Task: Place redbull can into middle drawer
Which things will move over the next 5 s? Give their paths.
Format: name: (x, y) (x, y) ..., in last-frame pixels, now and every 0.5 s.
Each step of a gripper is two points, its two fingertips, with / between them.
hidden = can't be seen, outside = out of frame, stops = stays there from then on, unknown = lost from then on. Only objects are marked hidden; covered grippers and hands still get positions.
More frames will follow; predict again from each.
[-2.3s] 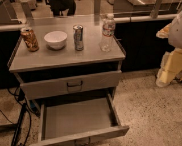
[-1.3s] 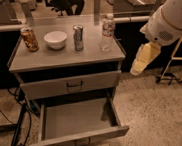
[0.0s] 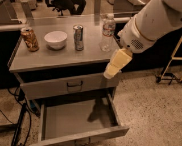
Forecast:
robot gripper: (107, 76)/(119, 34) (99, 80)/(110, 38) (91, 82)/(102, 42) (84, 82)/(96, 44) (77, 82)/(89, 46) (71, 82)/(84, 47) (73, 76)/(86, 47) (72, 75)/(86, 46) (71, 71)/(85, 44) (72, 68)/(86, 42) (74, 65)/(87, 40)

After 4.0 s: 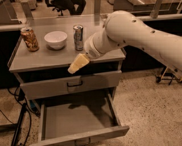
slim silver-blue Red Bull can: (78, 38) (78, 38) (78, 38) (78, 38) (78, 38) (78, 38) (78, 38) (78, 38) (78, 38) (75, 38) (73, 40)
robot gripper: (71, 71)/(85, 44) (72, 68)/(86, 42) (74, 65)/(87, 40) (76, 61)/(88, 38) (77, 57)/(90, 35) (77, 54)/(90, 32) (74, 53)/(87, 31) (70, 52)/(83, 31) (68, 50)/(80, 31) (67, 48)/(76, 34) (69, 45)/(73, 38)

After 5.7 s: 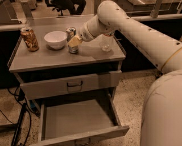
slim silver-blue Red Bull can: (72, 40) (72, 39) (70, 38) (70, 42) (70, 45) (70, 50) (69, 54) (70, 59) (74, 68) (77, 74) (77, 81)
robot gripper: (69, 45)/(73, 38) (68, 44)/(72, 38) (66, 44)/(70, 37) (65, 48)/(70, 41) (65, 51)/(70, 44) (64, 56)/(69, 48) (64, 60)/(69, 53) (65, 65)/(70, 58) (69, 73)/(73, 66) (71, 79)/(75, 72) (72, 86)/(76, 79)

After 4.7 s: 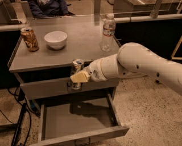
slim silver-blue Red Bull can: (77, 74) (77, 85) (78, 91) (79, 95) (80, 101) (83, 107) (84, 109) (84, 109) stops
robot gripper: (71, 79)/(75, 72) (72, 89)/(76, 82) (73, 95)/(77, 88) (74, 99)/(78, 93) (75, 105)/(80, 99) (77, 110)/(83, 104) (78, 111)/(84, 106) (79, 112)/(85, 107) (79, 112)/(85, 107) stops

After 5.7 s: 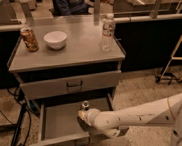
slim silver-blue Red Bull can: (84, 111) (84, 111) (84, 110) (84, 108) (84, 107) (84, 106) (85, 107) (85, 108) (85, 110) (85, 113) (84, 115)
robot gripper: (79, 113)/(87, 109) (79, 112)/(87, 109) (79, 112)/(87, 109) (79, 110)/(88, 108) (79, 108)/(88, 107) (79, 107)/(88, 106) (80, 107)/(89, 107) (81, 109)/(89, 109) (80, 111)/(89, 111) (80, 114)/(89, 114) (80, 116)/(89, 116)

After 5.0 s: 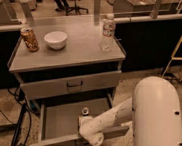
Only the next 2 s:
robot gripper: (80, 116)/(89, 116) (79, 117)/(89, 117) (79, 117)/(88, 117) (77, 118)/(90, 118) (70, 121)/(95, 119)

